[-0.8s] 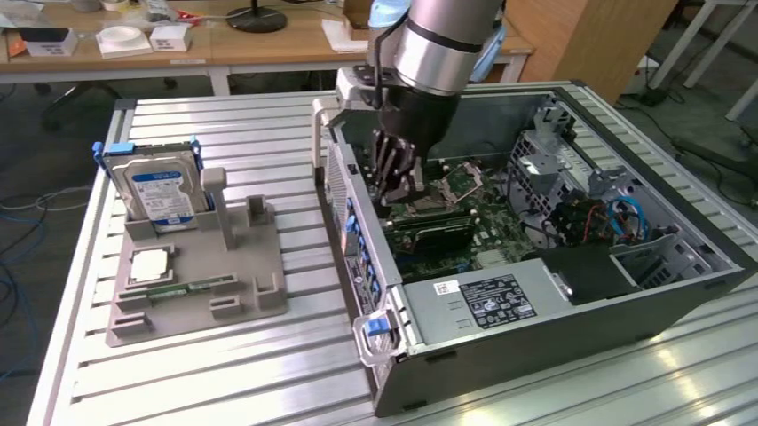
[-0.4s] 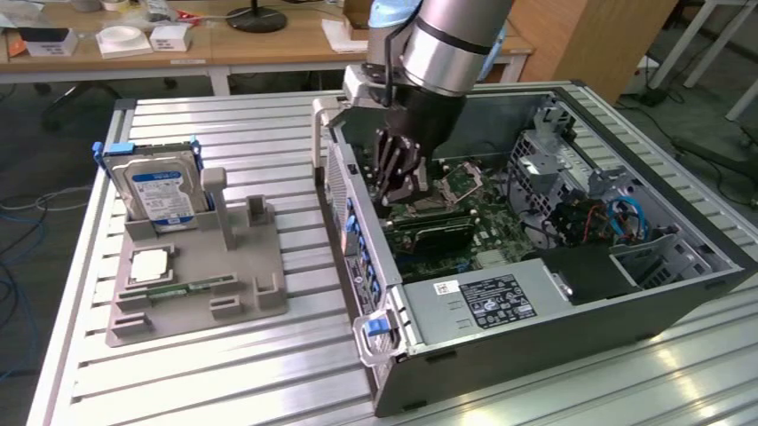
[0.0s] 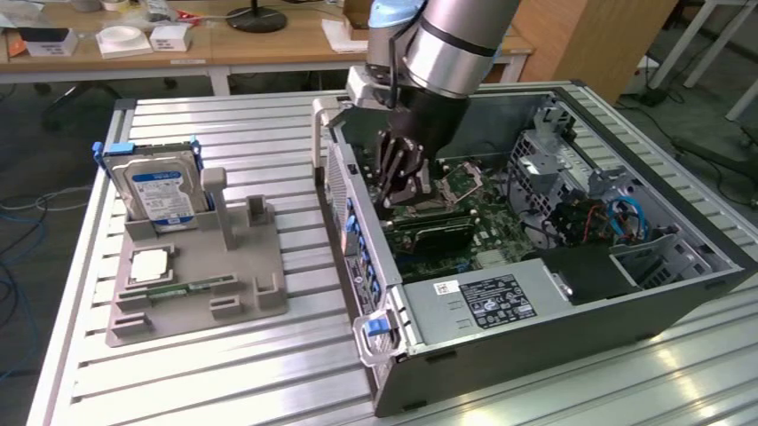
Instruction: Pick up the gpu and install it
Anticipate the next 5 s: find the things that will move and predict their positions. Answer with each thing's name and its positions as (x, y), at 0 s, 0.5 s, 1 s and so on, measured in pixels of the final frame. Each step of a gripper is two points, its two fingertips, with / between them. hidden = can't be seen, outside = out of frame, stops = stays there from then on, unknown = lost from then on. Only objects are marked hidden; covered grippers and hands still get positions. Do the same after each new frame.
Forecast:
gripper: (380, 218)/(380, 218) (380, 220)/(380, 220) (379, 221)/(379, 221) (378, 225)/(378, 225) (378, 228)/(378, 229) (383, 228)/(383, 228) (384, 228)/(384, 228) (384, 231)/(384, 231) (385, 232)/(385, 232) stops

